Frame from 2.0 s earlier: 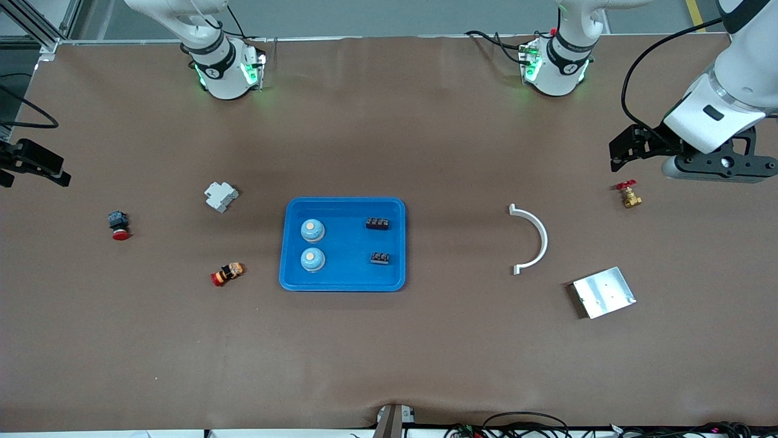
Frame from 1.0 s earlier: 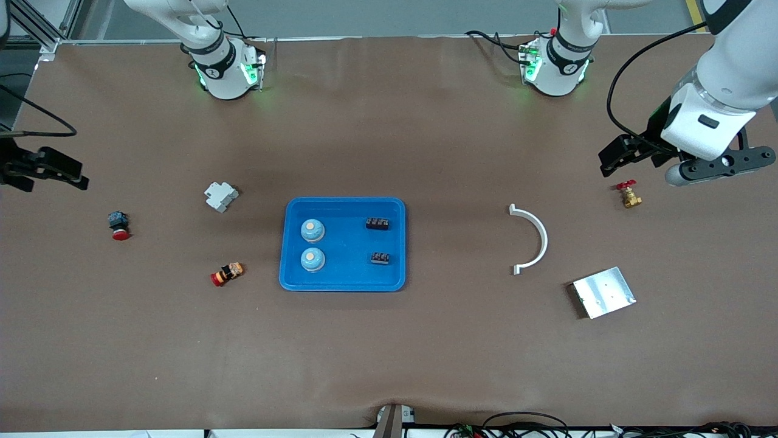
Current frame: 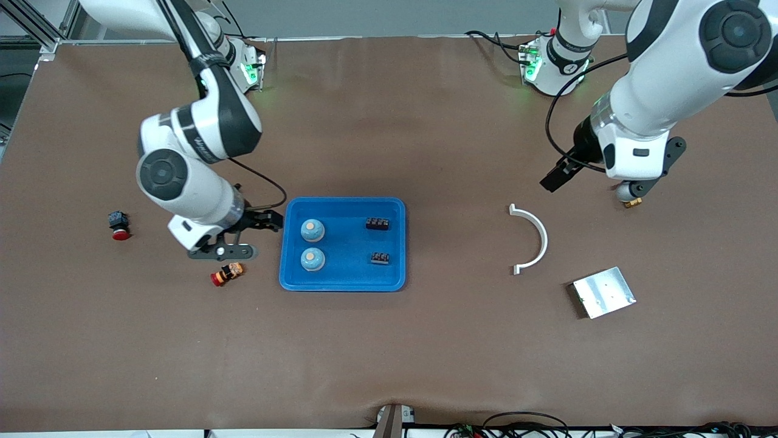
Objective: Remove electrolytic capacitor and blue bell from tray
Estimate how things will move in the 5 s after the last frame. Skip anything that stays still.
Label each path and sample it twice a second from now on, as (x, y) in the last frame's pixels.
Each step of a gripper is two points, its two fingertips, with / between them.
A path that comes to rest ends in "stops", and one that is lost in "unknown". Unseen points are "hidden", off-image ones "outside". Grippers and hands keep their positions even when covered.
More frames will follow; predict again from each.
blue bell: (312, 230) (312, 230) (312, 230) (312, 230) (312, 230) (312, 230) (312, 230) (312, 230) (303, 233) (250, 237) (219, 236)
robot's left gripper: (546, 185)/(574, 155) (491, 213)/(507, 177) (457, 236)/(465, 198) (436, 260)/(438, 223) (414, 272)/(414, 238) (397, 283)/(398, 252) (387, 278)/(389, 248) (382, 271)/(385, 242) (377, 269)/(380, 241) stops
robot's right gripper: (236, 228)/(274, 228) (288, 225)/(321, 228) (299, 222)/(330, 227) (303, 219)/(329, 233) (306, 220)/(329, 238) (305, 220)/(329, 238) (305, 220)/(328, 238) (309, 224)/(324, 236) (301, 226)/(318, 237) (248, 229)/(269, 236) (161, 235)/(182, 235)

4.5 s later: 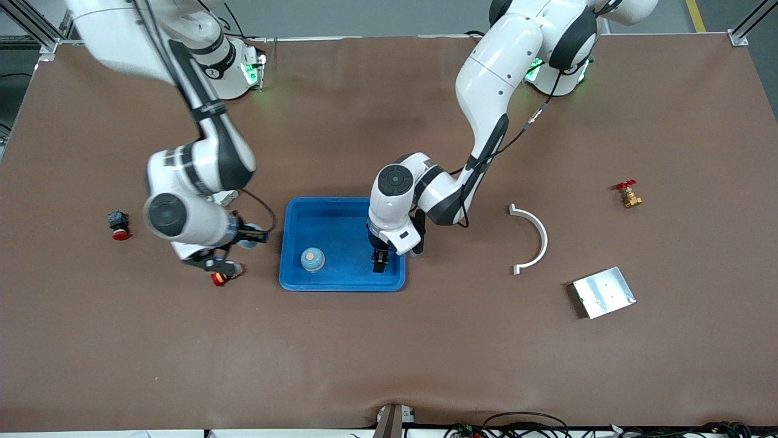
blue bell: (247, 237) (217, 236) (188, 235) (159, 234) stops
robot's left gripper: (377, 269)/(380, 241) (376, 266)/(378, 246) (378, 265)/(380, 254) (381, 265)/(384, 254) (380, 258)/(388, 248) (403, 251)/(414, 245) (439, 241)/(451, 238) (477, 240)/(489, 240) (504, 237)/(516, 239) (515, 239)/(526, 242) (509, 236)/(520, 239)
robot's right gripper: (242, 230)/(264, 236) (156, 235)/(177, 234) (141, 228)/(161, 226) (144, 231)/(170, 227) (130, 234)/(161, 229) (89, 229)/(126, 224) (56, 192)/(99, 188) (55, 183)/(100, 184) (41, 183)/(91, 184) (36, 182)/(87, 184) (19, 181)/(71, 184)

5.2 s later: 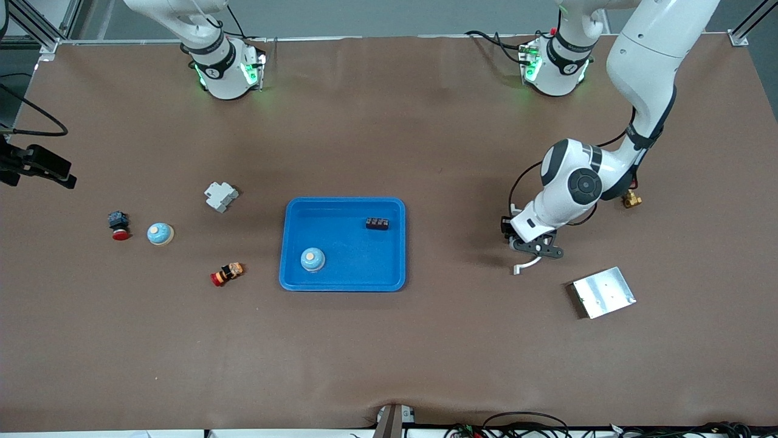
robot's left gripper: (507, 236)/(518, 238) (504, 235)/(518, 238) (495, 235)/(525, 240) (487, 233)/(519, 235) (452, 229)/(481, 219) (417, 214)/(438, 189) (401, 225)/(410, 194) (393, 238)/(395, 206) (386, 242)/(386, 211) (377, 241)/(378, 211) (376, 243)/(377, 213)
robot's right gripper: (20, 181)/(72, 183) (21, 181)/(72, 183) (22, 181)/(74, 183) (26, 182)/(78, 184) (28, 182)/(80, 184) (30, 181)/(78, 183) (33, 181)/(81, 183) (33, 182)/(81, 183) (33, 181)/(81, 183) (37, 182)/(84, 184) (99, 217)/(142, 216)

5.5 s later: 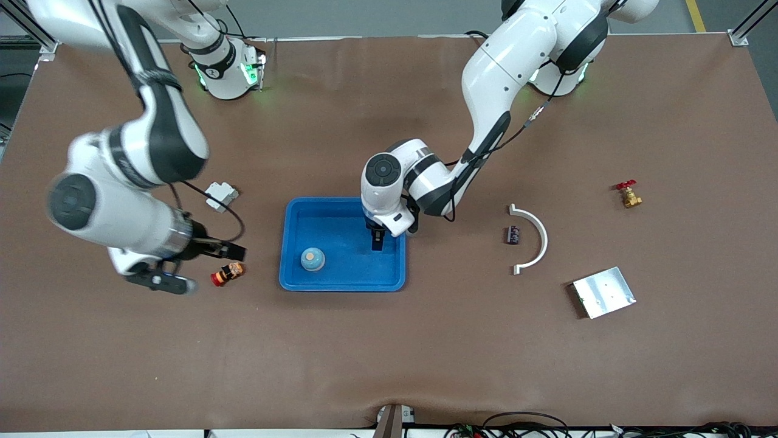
blue bell: (312, 259) (312, 259) (312, 259) (312, 259) (312, 259) (294, 261) (269, 263) (245, 266) (205, 269) (188, 272) (193, 274)
robot's left gripper: (376, 244)/(378, 215) (376, 243)/(378, 219) (372, 240)/(374, 218) (374, 238)/(375, 225) (375, 238)/(377, 227) (390, 246)/(396, 236) (404, 246)/(413, 238) (428, 249)/(438, 244) (486, 236)/(498, 234) (521, 224)/(532, 224) (552, 227)/(563, 228)
robot's right gripper: (205, 248)/(241, 256) (273, 256)/(305, 267) (290, 253)/(320, 265) (295, 250)/(324, 262) (301, 249)/(329, 261) (302, 250)/(328, 262) (304, 255)/(322, 264) (245, 258)/(266, 263) (190, 264)/(212, 264) (174, 269)/(195, 268) (164, 270)/(196, 269)

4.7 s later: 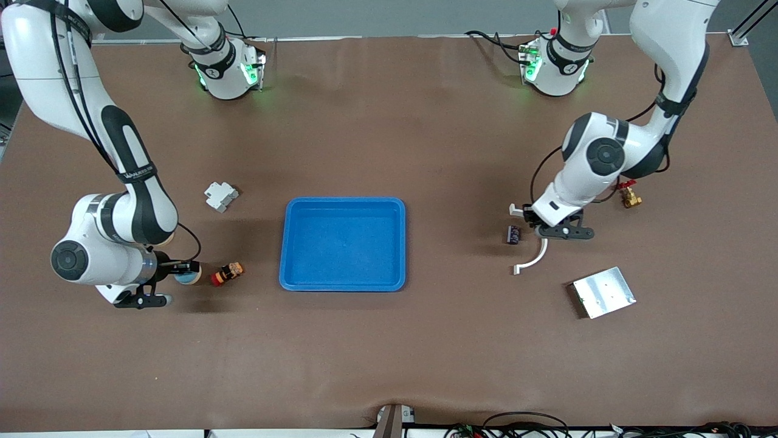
robot's left gripper: (532, 225)/(544, 226) (551, 227)/(562, 229) (560, 230)/(571, 232) (557, 233)/(568, 235) (553, 233)/(577, 238) (559, 240)/(590, 245) (552, 242)/(585, 244) (532, 240)/(565, 241) (523, 244)/(557, 246) (517, 245)/(551, 248) (527, 249)/(563, 252)
robot's right gripper: (176, 268)/(197, 267) (146, 268)/(180, 267) (49, 223)/(95, 224) (9, 193)/(60, 196) (15, 176)/(65, 178) (11, 175)/(62, 175) (13, 174)/(65, 173) (8, 182)/(61, 181) stops

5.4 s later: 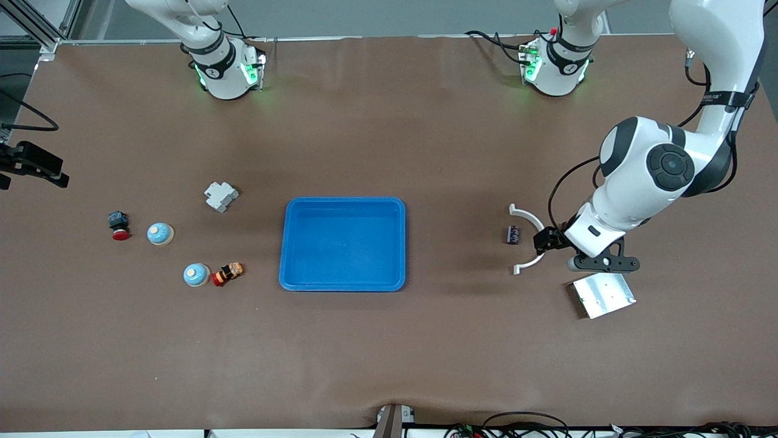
robot's left gripper: (540, 252)/(576, 254) (549, 253)/(587, 254) (574, 246)/(615, 245) (615, 213)/(660, 215) (629, 188)/(677, 190) (643, 179)/(692, 181) (652, 169)/(704, 171) (644, 169)/(696, 171) (631, 169)/(682, 173) (631, 168)/(682, 172) (637, 167)/(689, 171)

